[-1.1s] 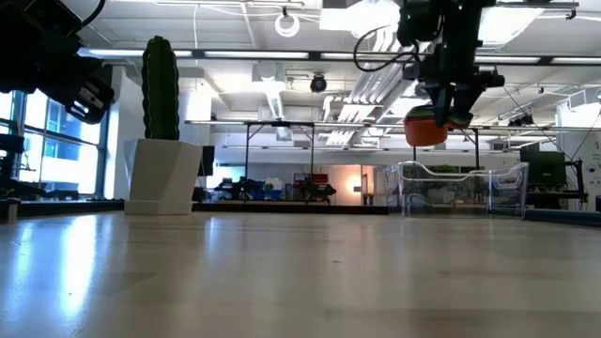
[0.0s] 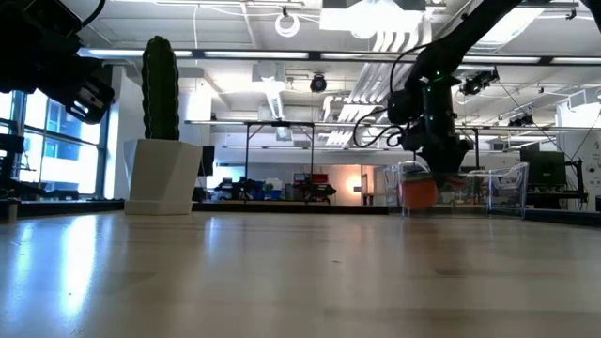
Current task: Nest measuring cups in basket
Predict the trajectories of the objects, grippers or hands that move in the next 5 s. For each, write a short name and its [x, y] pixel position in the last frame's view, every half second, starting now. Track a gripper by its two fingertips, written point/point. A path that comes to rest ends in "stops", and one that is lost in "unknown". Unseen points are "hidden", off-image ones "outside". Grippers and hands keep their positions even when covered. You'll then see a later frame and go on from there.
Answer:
robot's right gripper: [440, 187]/[447, 187] [439, 191]/[450, 191] [428, 166]/[446, 168] [399, 96]/[418, 99] [406, 84]/[416, 102] [444, 89]/[444, 114] [457, 90]/[451, 113] [459, 105]/[453, 122] stops

